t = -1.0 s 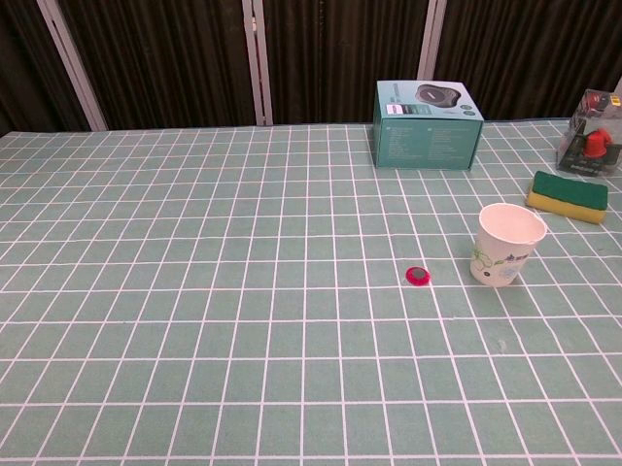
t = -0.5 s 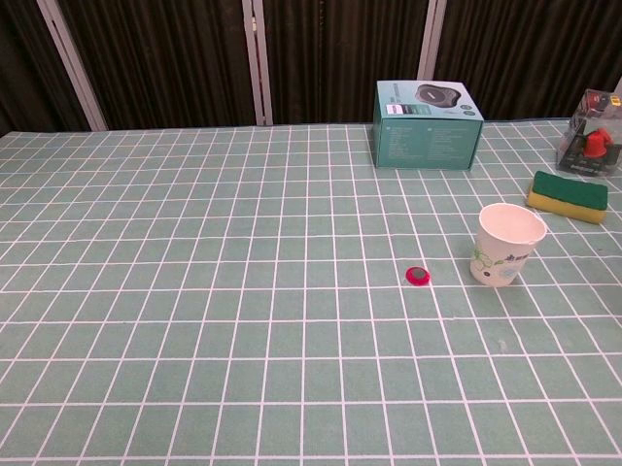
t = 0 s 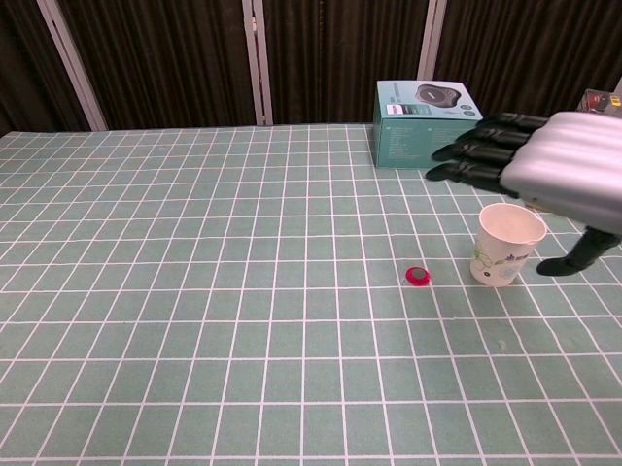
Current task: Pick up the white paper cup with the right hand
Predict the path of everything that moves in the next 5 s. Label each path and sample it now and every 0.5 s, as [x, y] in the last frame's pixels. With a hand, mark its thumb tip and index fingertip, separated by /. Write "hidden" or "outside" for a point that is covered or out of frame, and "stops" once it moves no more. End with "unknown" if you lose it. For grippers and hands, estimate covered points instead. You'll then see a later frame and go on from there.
white paper cup: [504, 246] [504, 246] [509, 245] [506, 234] [496, 230] [494, 251] [504, 278] [513, 292] stops
five-fingered robot hand: [538, 269]/[426, 176] [504, 286]/[393, 234] [510, 278]/[425, 237] [507, 260]/[442, 227] [494, 258]/[442, 214] [489, 283]/[436, 216] [503, 307]/[426, 224] [532, 328]/[432, 252] [552, 349]/[443, 283] [539, 334]/[434, 281] [525, 323]/[432, 287]

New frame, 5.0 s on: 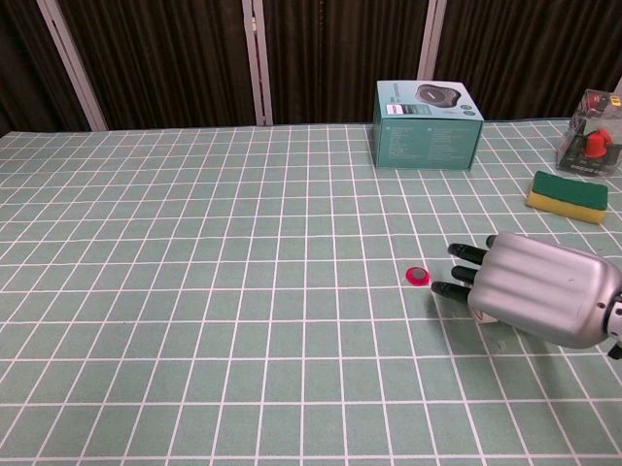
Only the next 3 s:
white paper cup: [513, 292] [500, 268] [453, 209] [417, 206] [411, 223] [413, 236] [412, 244]
five-fingered robot hand: [525, 323]/[432, 287] [505, 299]/[430, 258] [441, 233]/[401, 172] [399, 224]/[375, 161] [394, 241]/[372, 180] [402, 256]/[373, 182] [408, 264]/[373, 177]

